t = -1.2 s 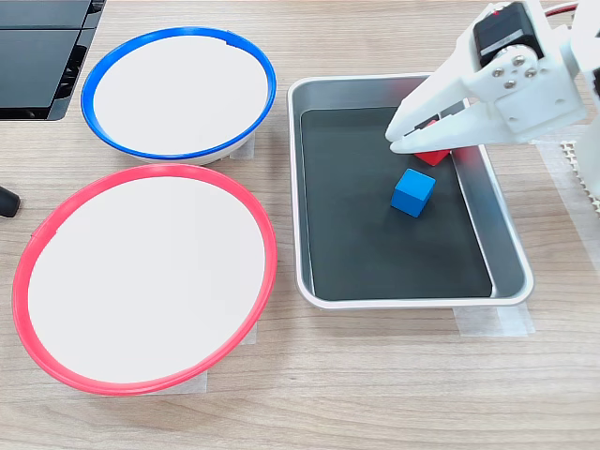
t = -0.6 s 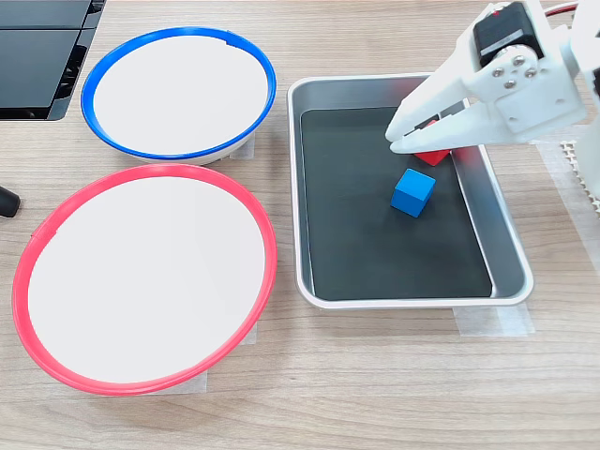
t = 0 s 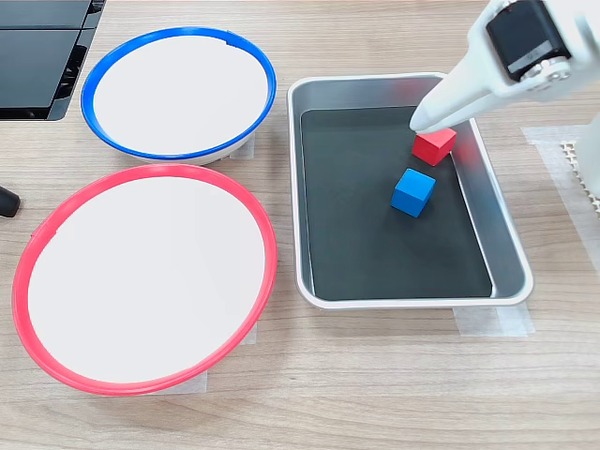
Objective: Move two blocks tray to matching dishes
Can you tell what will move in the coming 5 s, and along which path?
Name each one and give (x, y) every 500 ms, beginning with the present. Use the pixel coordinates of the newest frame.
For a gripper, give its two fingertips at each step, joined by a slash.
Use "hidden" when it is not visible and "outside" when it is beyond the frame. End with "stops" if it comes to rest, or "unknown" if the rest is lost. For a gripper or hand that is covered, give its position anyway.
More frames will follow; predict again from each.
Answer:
blue block: (413, 192) (412, 190) (410, 188) (297, 103) (190, 98) (169, 133) stops
red block: (434, 143) hidden hidden (434, 143) (434, 143) (434, 143) (434, 143) (419, 138) (299, 216) (180, 294) (172, 291)
white gripper: (412, 126)/(416, 130) (412, 145)/(414, 164) (413, 164)/(412, 198) (307, 97)/(292, 122) (237, 65)/(216, 85) (380, 79)/(383, 92) (417, 104)/(453, 131) (407, 121)/(436, 146) (292, 191)/(292, 220) (180, 226)/(160, 255) (242, 132)/(240, 142)

